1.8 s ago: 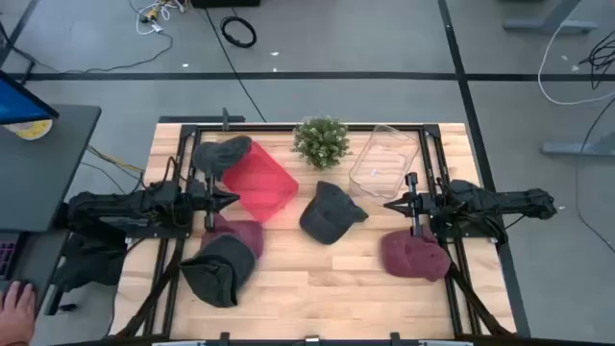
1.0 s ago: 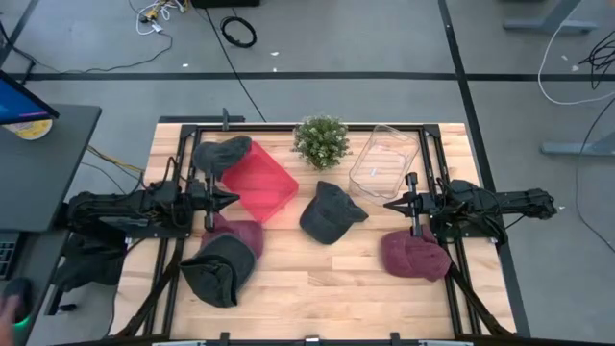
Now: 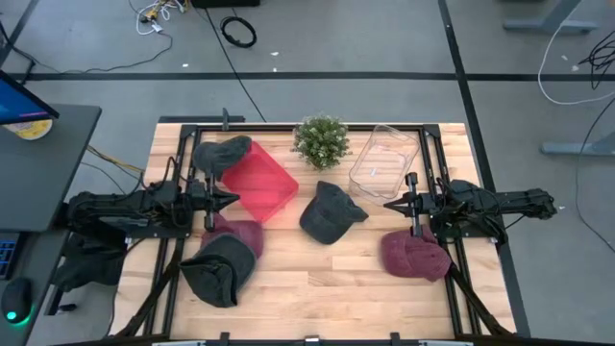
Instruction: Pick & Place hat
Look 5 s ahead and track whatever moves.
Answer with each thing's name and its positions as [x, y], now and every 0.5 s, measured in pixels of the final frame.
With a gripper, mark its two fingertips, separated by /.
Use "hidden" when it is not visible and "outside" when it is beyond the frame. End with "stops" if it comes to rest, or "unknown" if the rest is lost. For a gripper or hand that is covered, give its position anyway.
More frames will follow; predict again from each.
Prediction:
robot's left gripper: [240, 197]/[240, 198] [240, 197]/[240, 198] [240, 197]/[240, 198] [240, 196]/[240, 197] [240, 197]/[240, 197] [236, 182]/[236, 183] [212, 155]/[212, 156] [229, 148]/[229, 148] [234, 145]/[236, 150] stops
robot's right gripper: [383, 206]/[383, 206] [383, 206]/[383, 206] [383, 206]/[383, 206] [383, 206]/[383, 206] [385, 203]/[385, 203] [386, 201]/[386, 201] [393, 179]/[393, 178] [394, 169]/[394, 169] [421, 223]/[419, 209] [419, 246]/[417, 227] [429, 262]/[427, 242]

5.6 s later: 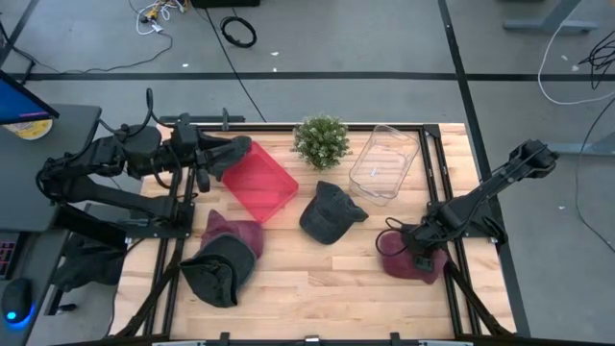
maroon baseball cap: [413, 256] [412, 259] [394, 268] [378, 253] [362, 200] [342, 180] [320, 182] [315, 185] [309, 187] [307, 196] [310, 195]
robot's left gripper: [232, 141]/[235, 149] [232, 141]/[235, 148] [236, 147]/[237, 155] [250, 156]/[251, 164] [253, 154]/[253, 159] [249, 139]/[250, 148] [261, 135]/[264, 154] [271, 143]/[273, 167] [280, 153]/[279, 177] [286, 160]/[282, 183] [284, 174]/[284, 175]
robot's right gripper: [418, 263]/[421, 249] [420, 262]/[420, 262] [404, 272]/[404, 272] [381, 253]/[381, 253] [373, 202]/[373, 202] [346, 186]/[346, 186] [327, 185]/[327, 185] [321, 186]/[321, 186] [316, 189]/[316, 189] [316, 196]/[316, 196] [315, 195]/[315, 195]

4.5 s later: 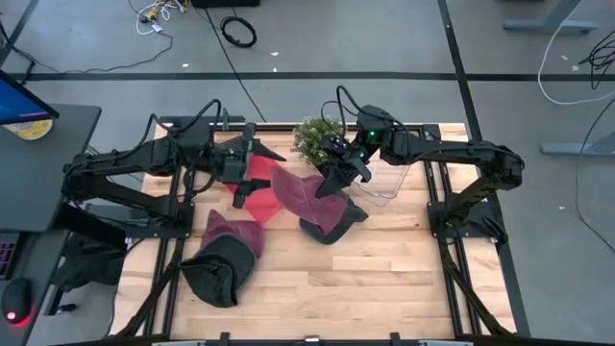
maroon baseball cap: [307, 196] [310, 195] [312, 195] [303, 181] [282, 161] [265, 164] [260, 170] [257, 180] [252, 179] stops
robot's left gripper: [286, 160]/[282, 183] [284, 174]/[284, 175] [283, 172]/[283, 173] [275, 167]/[275, 168] [240, 141]/[240, 142] [228, 148]/[228, 149] [232, 159]/[233, 159] [232, 159]/[232, 160] [243, 162]/[244, 163] [249, 156]/[250, 157] [250, 166]/[250, 166]
robot's right gripper: [316, 196]/[316, 196] [315, 195]/[315, 195] [320, 183]/[313, 184] [327, 157]/[319, 159] [330, 152]/[321, 152] [329, 154]/[320, 153] [325, 159]/[318, 157] [323, 167]/[318, 164] stops

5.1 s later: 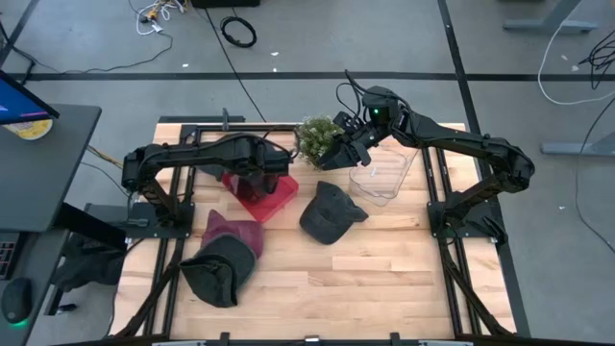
maroon baseball cap: [249, 178] [249, 177] [249, 172] [253, 174] [258, 176] [261, 178] [263, 179] stops
robot's left gripper: [247, 166]/[248, 167] [253, 167]/[253, 167] [254, 160]/[255, 161] [263, 165]/[263, 166] [271, 173]/[275, 178] [281, 180]/[290, 193] [274, 170]/[284, 185] [244, 144]/[258, 156] [242, 140]/[255, 153] [239, 143]/[251, 156] [233, 156]/[247, 167]

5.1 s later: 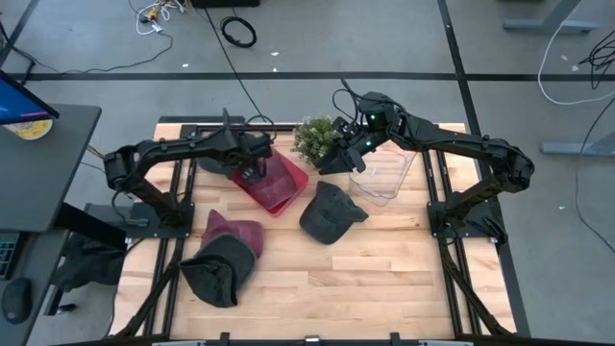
dark gray baseball cap: [224, 155] [224, 155] [224, 150] [230, 137] [237, 121] [250, 181] [249, 181] [259, 181] [262, 179] [266, 176] [274, 173]
robot's left gripper: [233, 158]/[246, 170] [231, 149]/[242, 160] [233, 149]/[233, 150] [213, 123]/[213, 123] [222, 110]/[222, 110] [238, 150]/[238, 150] [231, 145]/[231, 145] [240, 143]/[240, 143] [241, 140]/[241, 140] [248, 141]/[248, 144] [247, 134]/[248, 151]
robot's right gripper: [319, 173]/[316, 167] [318, 171]/[315, 166] [318, 171]/[315, 165] [318, 171]/[315, 165] [317, 168]/[313, 161] [317, 159]/[314, 154] [313, 156]/[308, 156] [297, 166]/[288, 167] [293, 174]/[284, 175] [289, 173]/[288, 172] [299, 169]/[299, 169]

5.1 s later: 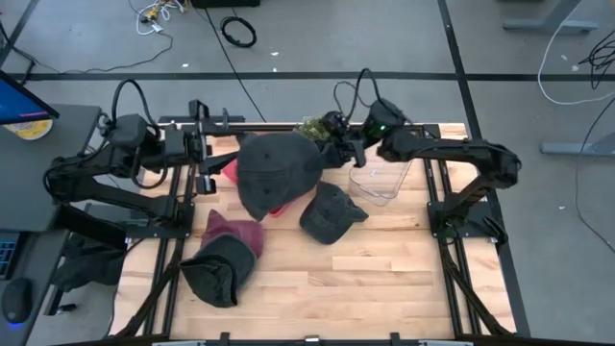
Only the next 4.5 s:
dark gray baseball cap: [276, 172] [326, 153] [371, 141] [398, 133] [397, 132] [394, 139] [391, 148] [390, 149] [381, 154] [386, 159]
robot's right gripper: [305, 167]/[304, 167] [354, 153]/[354, 153] [393, 147]/[393, 147] [415, 142]/[415, 142] [413, 140]/[414, 139] [409, 145]/[409, 145] [402, 152]/[402, 152] [397, 155]/[397, 154] [386, 155]/[386, 155] [389, 168]/[390, 168]

